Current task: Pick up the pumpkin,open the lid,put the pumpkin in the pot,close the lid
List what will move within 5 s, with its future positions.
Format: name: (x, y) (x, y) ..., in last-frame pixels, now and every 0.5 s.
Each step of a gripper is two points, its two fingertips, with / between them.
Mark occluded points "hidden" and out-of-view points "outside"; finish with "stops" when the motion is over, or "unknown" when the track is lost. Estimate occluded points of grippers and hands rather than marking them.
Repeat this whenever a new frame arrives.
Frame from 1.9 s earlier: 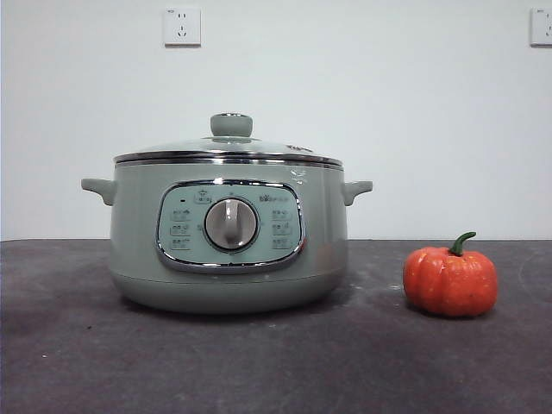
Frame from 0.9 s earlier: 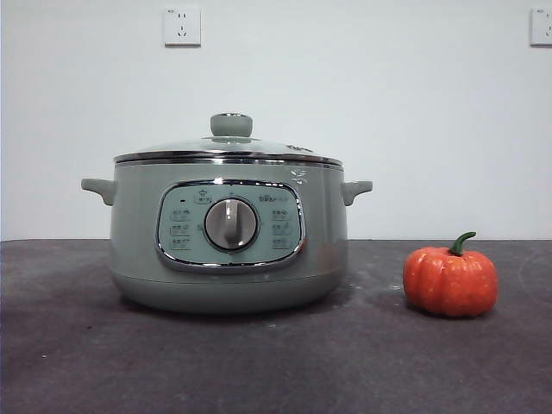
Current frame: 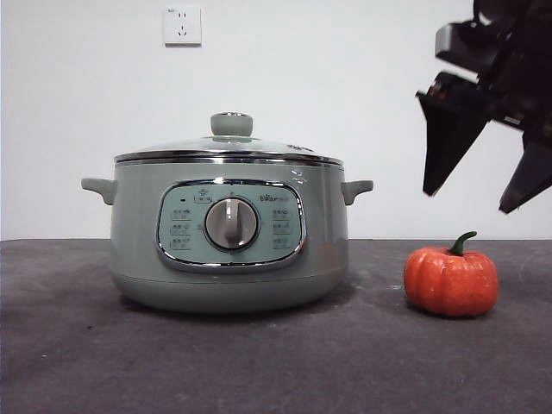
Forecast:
orange toy pumpkin: (450, 278) (450, 278) (454, 278) (472, 143) (494, 33) (500, 12) (499, 10) (499, 10) (496, 18) (362, 61) (247, 111)
glass pot lid with green knob: (229, 146) (229, 146) (229, 146) (229, 146) (229, 146) (229, 146) (229, 146) (229, 146) (216, 102) (170, 3) hidden
left gripper: outside outside outside outside (182, 76)/(234, 40) (199, 111)/(253, 88) (211, 134)/(261, 123) (214, 135)/(254, 130) (198, 75)/(242, 73) outside outside
right gripper: (428, 193)/(503, 211) (410, 268)/(490, 268) (416, 271)/(485, 267) (438, 129)/(512, 133) outside outside outside outside outside (335, 35)/(403, 56) (223, 132)/(282, 143)

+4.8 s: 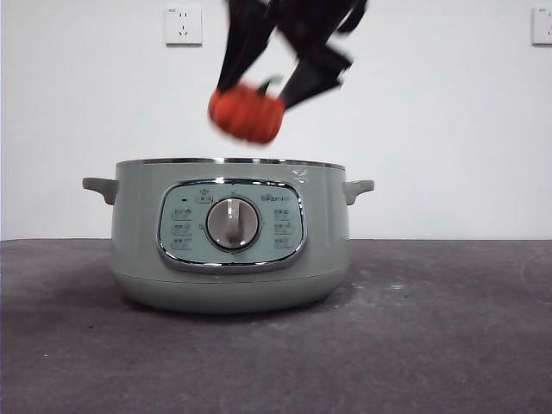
glass pot lid with green knob: hidden hidden hidden (153, 3) (180, 54) (215, 118) (219, 132) (225, 132) (231, 141) (232, 144) (230, 146)
left gripper: outside outside outside outside (168, 24)/(214, 24) (203, 90)/(244, 93) (207, 111)/(249, 114) (212, 110)/(253, 112) (218, 124)/(258, 123) (218, 133)/(256, 131) (210, 126)/(253, 120)
right gripper: (221, 90)/(282, 105) (226, 202)/(283, 205) (219, 189)/(277, 191) outside outside outside outside outside outside outside outside

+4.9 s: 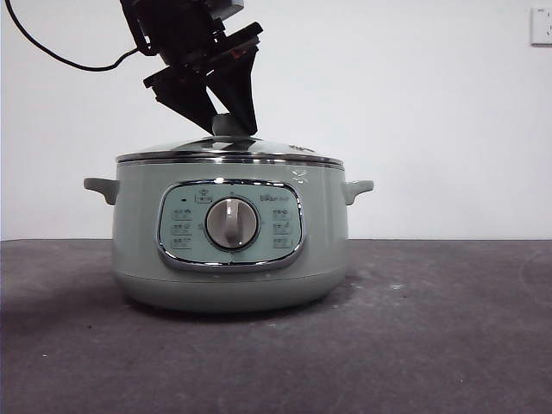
left gripper: (216, 135)/(254, 133) (197, 105)/(252, 89) outside outside outside outside outside outside outside outside outside

